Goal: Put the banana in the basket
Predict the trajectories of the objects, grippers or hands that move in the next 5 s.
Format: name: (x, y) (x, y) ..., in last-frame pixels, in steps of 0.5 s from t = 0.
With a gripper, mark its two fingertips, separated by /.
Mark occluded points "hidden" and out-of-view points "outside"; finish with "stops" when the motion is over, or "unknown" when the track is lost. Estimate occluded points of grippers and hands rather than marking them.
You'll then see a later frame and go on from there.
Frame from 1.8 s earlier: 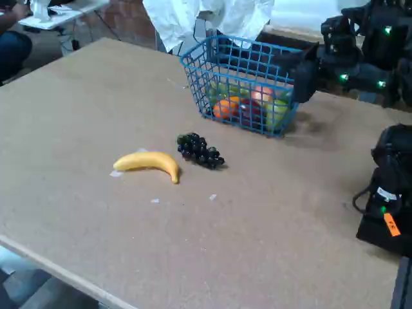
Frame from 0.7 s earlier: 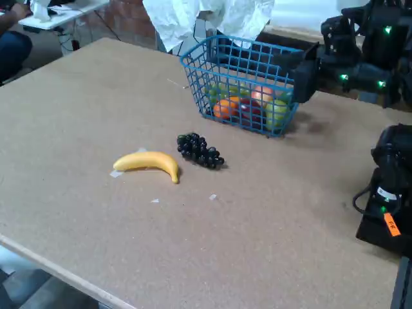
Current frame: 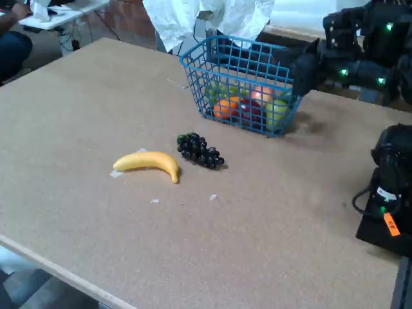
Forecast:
yellow banana: (149, 162) (149, 162) (149, 162) (149, 162) (149, 162) (149, 162) (149, 162) (149, 162) (148, 161) (145, 159) (140, 153)
gripper: (273, 51)/(273, 51) outside (173, 2)/(173, 2) (154, 65)/(154, 65) (145, 75)/(150, 70) (136, 107)/(149, 96) (141, 144)/(153, 132) (147, 146)/(158, 134) (154, 166)/(164, 153) (154, 174)/(164, 160) (145, 156)/(152, 148)

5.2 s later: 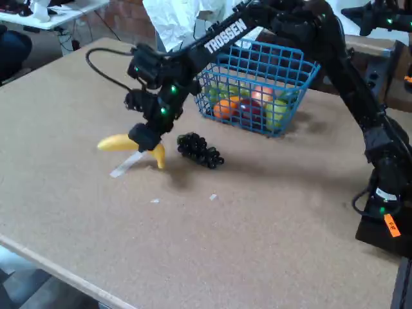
yellow banana: (134, 144) (115, 49) hidden hidden (267, 6) (251, 21) (230, 25) (216, 21) (215, 62) (219, 79) (217, 86)
gripper: (140, 149)/(147, 141) (111, 70)/(120, 62) outside outside outside (248, 33)/(262, 29) (226, 36)/(239, 33) (216, 34)/(228, 32) (213, 22)/(230, 21) (213, 23)/(230, 22) (213, 6)/(230, 5)

